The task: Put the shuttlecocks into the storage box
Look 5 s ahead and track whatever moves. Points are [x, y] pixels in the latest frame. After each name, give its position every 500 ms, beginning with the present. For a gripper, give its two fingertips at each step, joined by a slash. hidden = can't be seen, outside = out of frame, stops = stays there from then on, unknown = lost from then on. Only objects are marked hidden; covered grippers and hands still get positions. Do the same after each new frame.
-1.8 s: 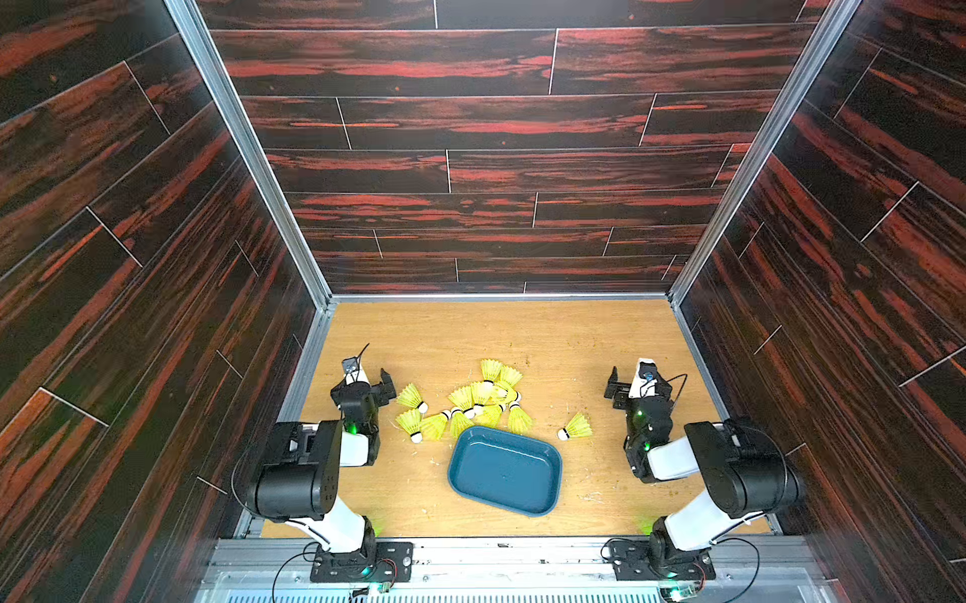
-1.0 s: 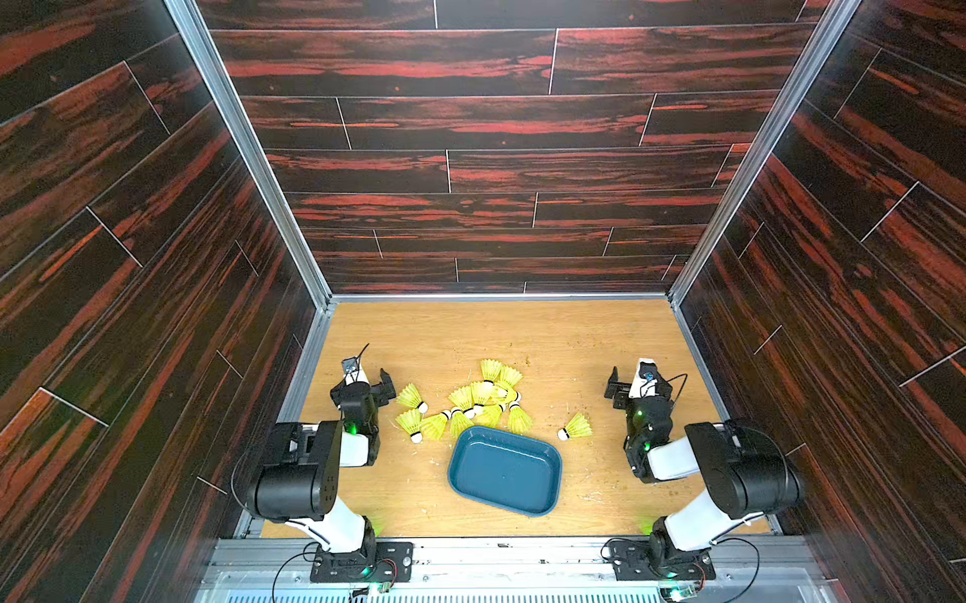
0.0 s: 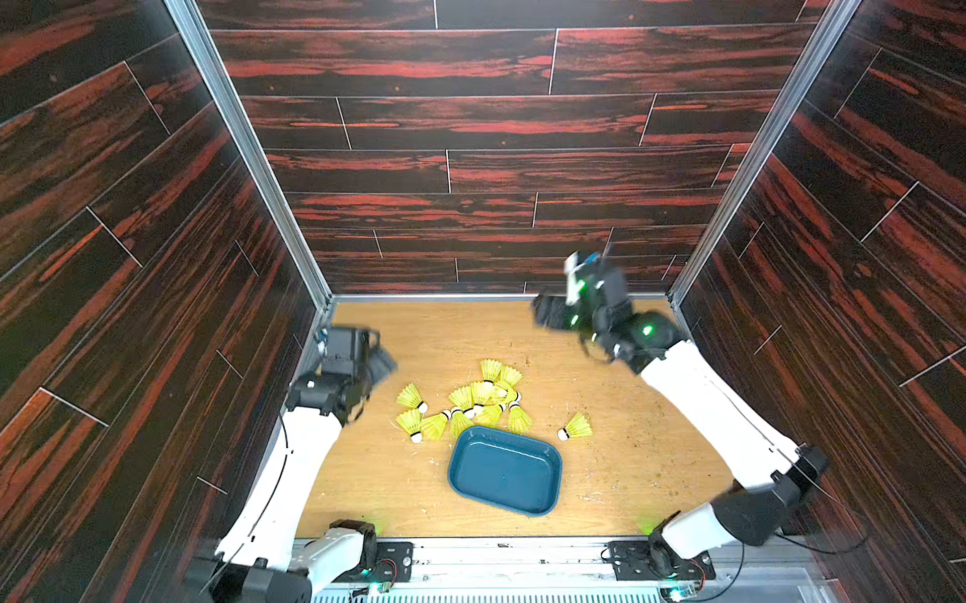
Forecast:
robot's left gripper: [354, 382]/[383, 358] [387, 461]/[410, 447] [399, 450]/[421, 439] [403, 444]/[422, 434] [402, 443]/[420, 434] [408, 441]/[420, 434] [400, 439]/[410, 434] [429, 448]/[440, 446] [463, 464]/[474, 466] stops
robot's right gripper: [534, 302]/[568, 306] [502, 423]/[532, 415] [512, 434]/[541, 430] [488, 429]/[515, 426] [458, 405]/[483, 406] [459, 401]/[482, 403] [465, 403]/[489, 405] [513, 430]/[538, 432] [528, 441]/[554, 449] [536, 449]/[561, 459] [541, 443]/[565, 455]

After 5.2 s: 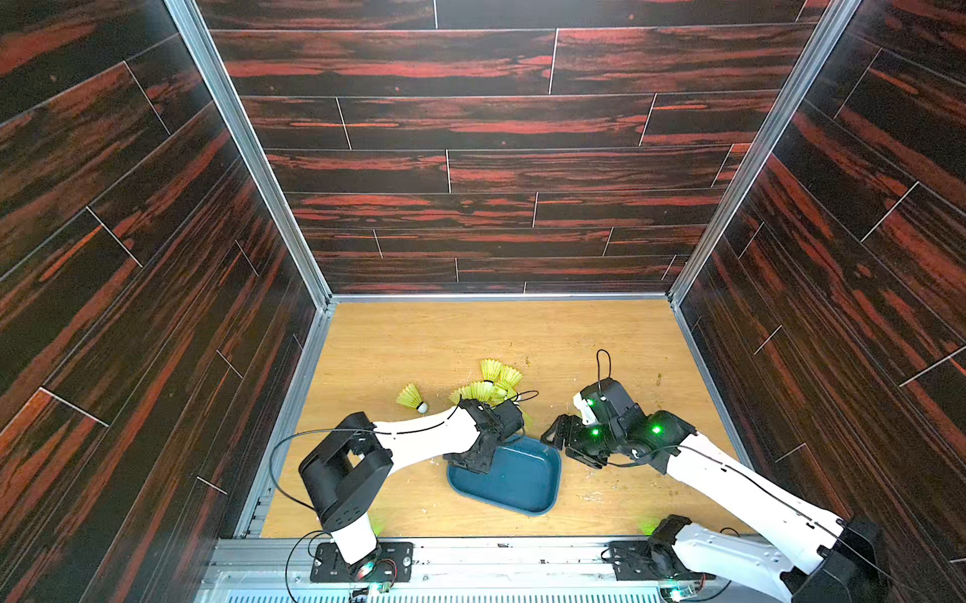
robot's left gripper: [459, 459]/[469, 462] [458, 458]/[470, 462] [455, 457]/[469, 461] [454, 453]/[473, 458] [455, 452]/[476, 457] [468, 435]/[495, 441] [484, 432]/[508, 438] [454, 424]/[479, 426] [458, 431]/[483, 432] [488, 409]/[508, 402] [493, 398]/[511, 388]
robot's right gripper: [541, 440]/[565, 453] [543, 435]/[566, 449] [542, 432]/[564, 446] [542, 431]/[564, 445] [542, 432]/[564, 446] [560, 430]/[581, 444] [560, 434]/[581, 451] [560, 424]/[575, 440] [560, 431]/[570, 442] stops

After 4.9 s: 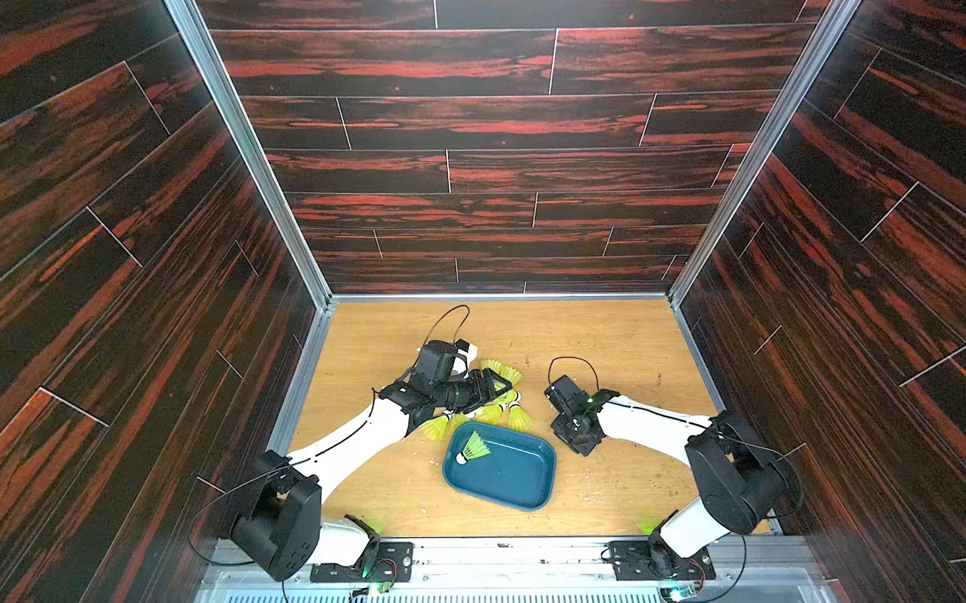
yellow shuttlecock: [474, 448] [474, 448] [474, 448] [474, 448] [474, 448] [476, 455] [480, 467] stops
robot's left gripper: [493, 396]/[511, 386] [480, 411]/[498, 402] [456, 453]/[476, 445] [466, 473]/[487, 467] [464, 471]/[485, 465] [461, 470]/[483, 464] [461, 469]/[483, 463] [459, 458]/[481, 453] [439, 445]/[462, 439] [437, 445]/[459, 438] [428, 447]/[451, 440]
robot's right gripper: [564, 435]/[572, 442] [539, 428]/[550, 433] [515, 478]/[526, 480] [518, 490]/[529, 492] [525, 487]/[536, 489] [522, 485]/[543, 489] [518, 479]/[542, 484] [515, 471]/[539, 477] [500, 451]/[524, 457] [479, 465]/[496, 466] [480, 472]/[498, 475]

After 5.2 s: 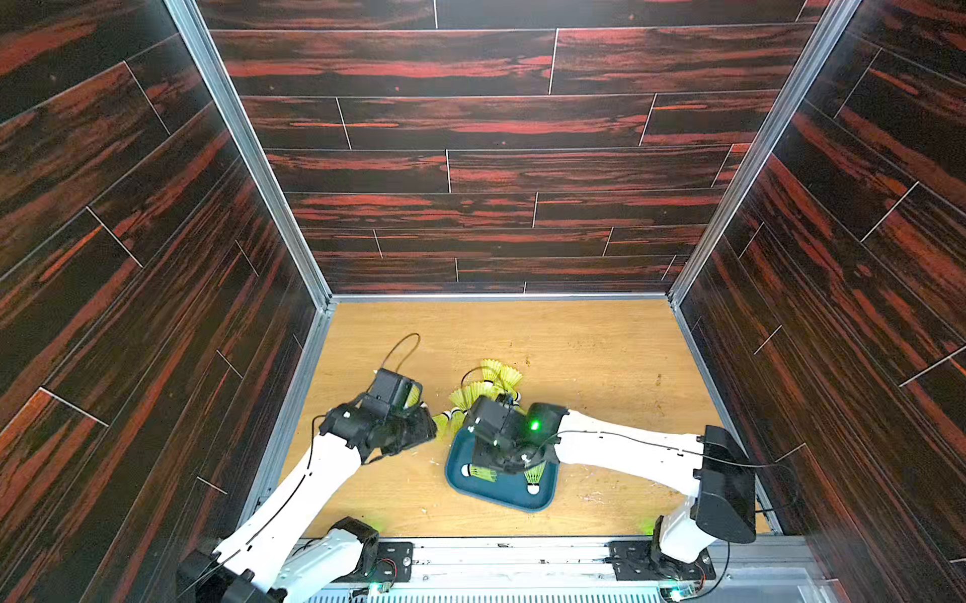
yellow shuttlecock: [412, 398] hidden [412, 398] hidden hidden hidden [485, 452] hidden hidden hidden hidden
robot's left gripper: [412, 438]/[435, 428] [406, 419]/[425, 403] [414, 410]/[429, 395] [414, 411]/[427, 399] [417, 410]/[424, 404] [429, 396]/[439, 393] [467, 456]/[476, 463] [473, 479]/[479, 489] stops
robot's right gripper: [475, 457]/[492, 461] [458, 377]/[484, 389] [441, 375]/[470, 385] [448, 366]/[476, 377] [451, 368]/[479, 378] [479, 375]/[509, 381] [524, 436]/[553, 441] [536, 454]/[563, 460] [537, 455]/[564, 462] [546, 457]/[574, 465] [555, 472]/[583, 482]

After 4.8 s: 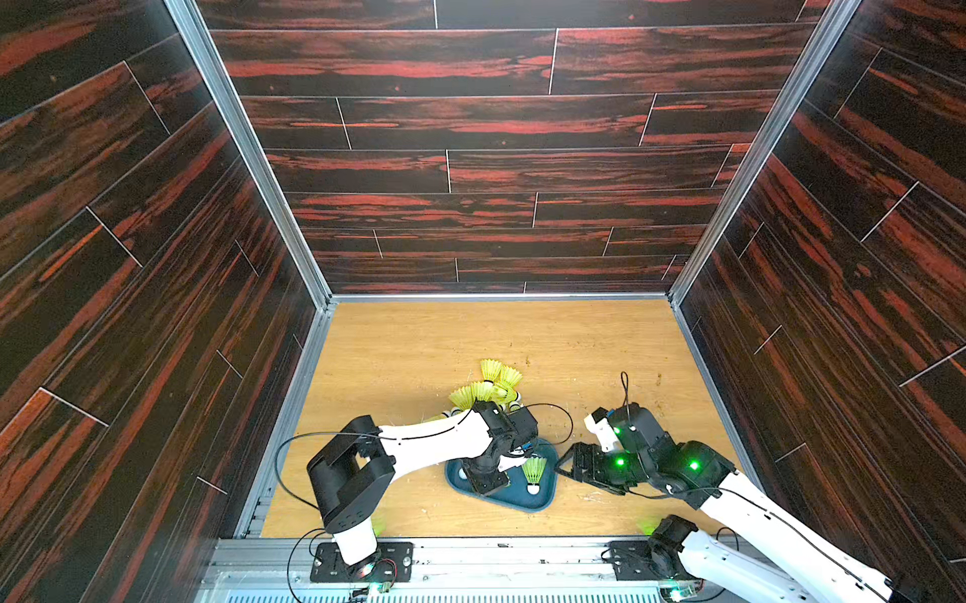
robot's left gripper: [478, 482]/[483, 492] [473, 468]/[480, 477] [475, 474]/[485, 480] [474, 471]/[490, 477] [475, 470]/[492, 476] [476, 468]/[496, 475] [476, 451]/[500, 456] [446, 397]/[467, 389] [460, 398]/[479, 389] stops
robot's right gripper: [554, 469]/[582, 479] [554, 475]/[582, 485] [547, 472]/[573, 483] [544, 471]/[569, 482] [543, 470]/[568, 481] [543, 471]/[569, 482] [545, 454]/[570, 464] [532, 406]/[556, 407] [539, 392]/[558, 379] [524, 399]/[532, 383] [510, 401]/[516, 386]

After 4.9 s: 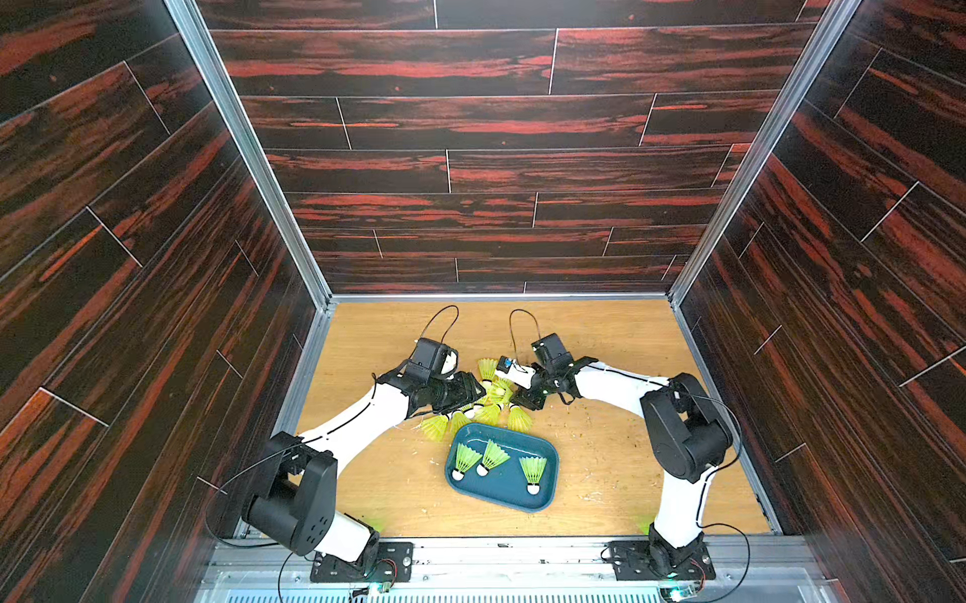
yellow shuttlecock: [498, 393] [494, 392] [490, 392] [488, 392] [483, 393] stops
robot's right gripper: [511, 400]/[517, 385] [507, 399]/[514, 384] [504, 397]/[512, 379] [496, 400]/[502, 380] [496, 403]/[506, 384] [494, 378]/[511, 371] [488, 380]/[508, 386] [492, 380]/[508, 387] [504, 385]/[518, 391] [512, 386]/[520, 389] [515, 380]/[524, 383]

